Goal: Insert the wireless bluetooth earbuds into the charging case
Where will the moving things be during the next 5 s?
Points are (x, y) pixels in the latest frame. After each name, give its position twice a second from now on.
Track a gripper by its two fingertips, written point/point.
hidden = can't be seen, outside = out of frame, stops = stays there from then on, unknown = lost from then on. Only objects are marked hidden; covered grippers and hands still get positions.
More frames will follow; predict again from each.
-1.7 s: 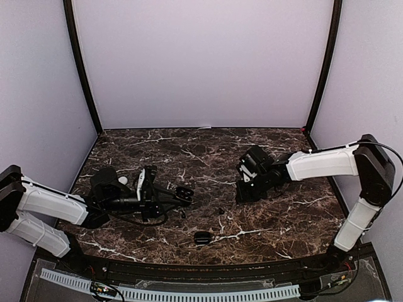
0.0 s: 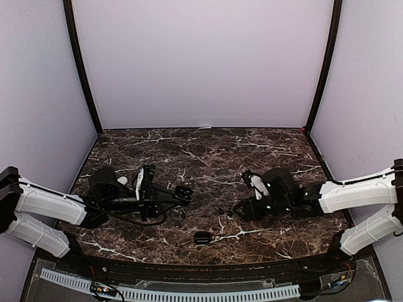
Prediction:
open black charging case: (184, 194) (184, 194) (184, 194) (186, 197) (188, 201) (191, 204) (193, 208) (195, 211) (197, 216) (198, 223) (198, 227)
black earbud: (230, 214) (230, 214) (230, 214) (229, 213) (229, 212) (228, 211) (228, 211) (227, 210) (223, 214) (217, 222) hidden
robot's left gripper: (178, 196)/(179, 202) (178, 196)/(179, 202) (178, 196)/(179, 202) (178, 196)/(179, 202) (178, 196)/(179, 203) (183, 202)/(183, 209) (186, 206)/(186, 212) (189, 211)/(188, 217) (191, 218)/(190, 224) (192, 226)/(190, 231) (192, 227)/(190, 232)
robot's right gripper: (234, 210)/(247, 204) (238, 220)/(246, 209) (233, 219)/(239, 211) (227, 216)/(230, 211) (229, 214)/(231, 211) (230, 206)/(232, 203) (235, 203)/(237, 200) (230, 208)/(232, 205) (226, 214)/(227, 211) (218, 226)/(218, 221) (207, 233)/(207, 228)

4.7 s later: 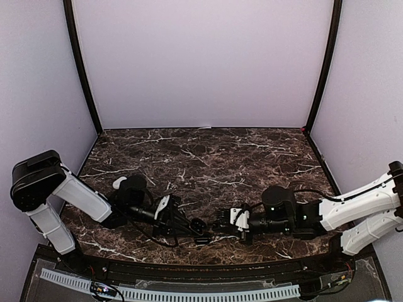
robot's right gripper: (214, 230)/(214, 225) (206, 235)/(206, 231) (201, 234)/(201, 230) (201, 234)/(201, 230) (205, 232)/(205, 228) (208, 235)/(208, 230) (208, 238)/(208, 234) (205, 239)/(206, 235) (202, 239)/(203, 235) (200, 233)/(202, 230) (209, 229)/(211, 226)

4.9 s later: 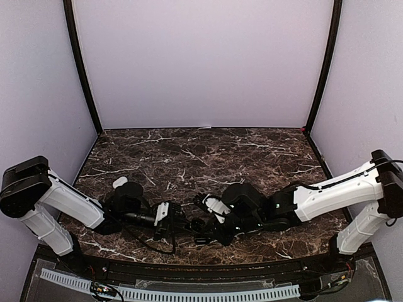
open black charging case: (198, 225) (198, 225) (197, 225) (197, 223) (196, 222) (196, 220) (195, 219) (195, 218) (194, 216) stops
robot's left gripper: (191, 225)/(190, 231) (191, 226)/(190, 232) (188, 228)/(187, 234) (188, 223)/(188, 230) (188, 222)/(187, 229) (187, 222)/(187, 229) (186, 223)/(185, 230) (182, 229)/(181, 236) (181, 236)/(180, 243) (188, 221)/(188, 228) (188, 214)/(189, 221)
robot's right gripper: (203, 231)/(205, 229) (226, 220)/(227, 216) (224, 210)/(225, 206) (223, 211)/(225, 208) (238, 196)/(240, 197) (238, 215)/(240, 217) (238, 213)/(240, 216) (242, 213)/(244, 216) (249, 207)/(250, 210) (229, 198)/(231, 201) (216, 206)/(217, 209)

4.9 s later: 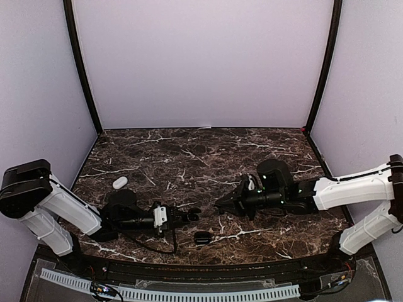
open black charging case: (193, 214) (193, 213) (193, 211) (192, 211) (192, 212) (191, 213) (191, 214) (190, 215) (190, 216) (190, 215) (185, 202)
black earbud: (216, 204) (209, 207) (202, 209) (198, 210) (197, 211) (196, 212) (195, 214) (194, 215) (193, 216) (191, 215) hidden
robot's left gripper: (188, 215)/(189, 221) (188, 212)/(189, 218) (188, 211)/(189, 218) (188, 213)/(189, 220) (187, 213)/(188, 220) (186, 213)/(187, 220) (186, 215)/(186, 222) (186, 216)/(187, 223) (185, 217)/(186, 223) (185, 217)/(186, 223) (178, 200)/(179, 206)
robot's right gripper: (217, 204)/(219, 207) (207, 208)/(209, 211) (202, 211)/(204, 213) (200, 211)/(202, 214) (200, 213)/(202, 215) (199, 215)/(201, 217) (199, 216)/(201, 218) (196, 217)/(198, 219) (194, 217)/(196, 220) (191, 215)/(197, 221) (204, 202)/(210, 209)

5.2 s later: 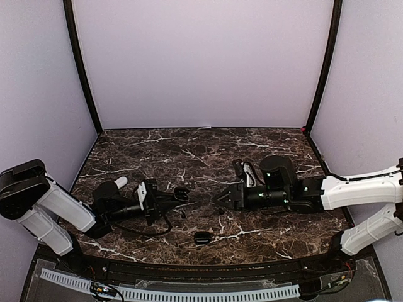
open black charging case: (181, 193) (179, 192) (179, 192) (179, 192) (179, 192) (179, 193) (183, 200) (183, 222) (182, 230) (181, 223) (181, 216)
black earbud: (221, 211) (221, 211) (221, 211) (221, 211) (221, 211) (222, 213) hidden hidden hidden hidden (227, 205)
robot's left gripper: (176, 196)/(178, 202) (173, 195)/(175, 200) (173, 195)/(175, 200) (173, 195)/(175, 201) (173, 196)/(175, 201) (173, 196)/(175, 201) (177, 202)/(178, 208) (179, 221)/(178, 228) (176, 229)/(174, 236) (177, 223)/(175, 230) (175, 216)/(175, 223)
robot's right gripper: (214, 200)/(221, 202) (227, 208)/(235, 204) (233, 220)/(240, 215) (224, 221)/(231, 215) (216, 215)/(222, 211) (220, 213)/(222, 211) (211, 220)/(213, 216) (214, 222)/(215, 218) (214, 227)/(215, 222) (214, 201)/(216, 198) (229, 205)/(232, 207)

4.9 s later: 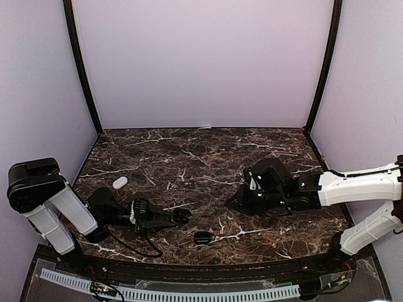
open black charging case: (181, 216) (180, 215) (180, 215) (182, 229) (181, 222) (180, 204) (176, 191) (169, 184) (162, 177) stops
robot's left gripper: (175, 216)/(175, 223) (175, 215)/(174, 222) (173, 212)/(173, 220) (178, 225)/(178, 232) (177, 230)/(177, 237) (175, 209)/(177, 216) (169, 189)/(172, 194) (158, 179)/(161, 183) (157, 179)/(161, 183) (157, 180)/(160, 184) (159, 183)/(163, 187)
robot's right gripper: (227, 204)/(230, 205) (235, 208)/(237, 211) (235, 205)/(237, 206) (231, 203)/(233, 205) (236, 203)/(238, 204) (243, 201)/(248, 200) (228, 202)/(242, 194) (189, 218)/(198, 207) (182, 220)/(189, 211) (186, 215)/(187, 213) (200, 208)/(202, 206)

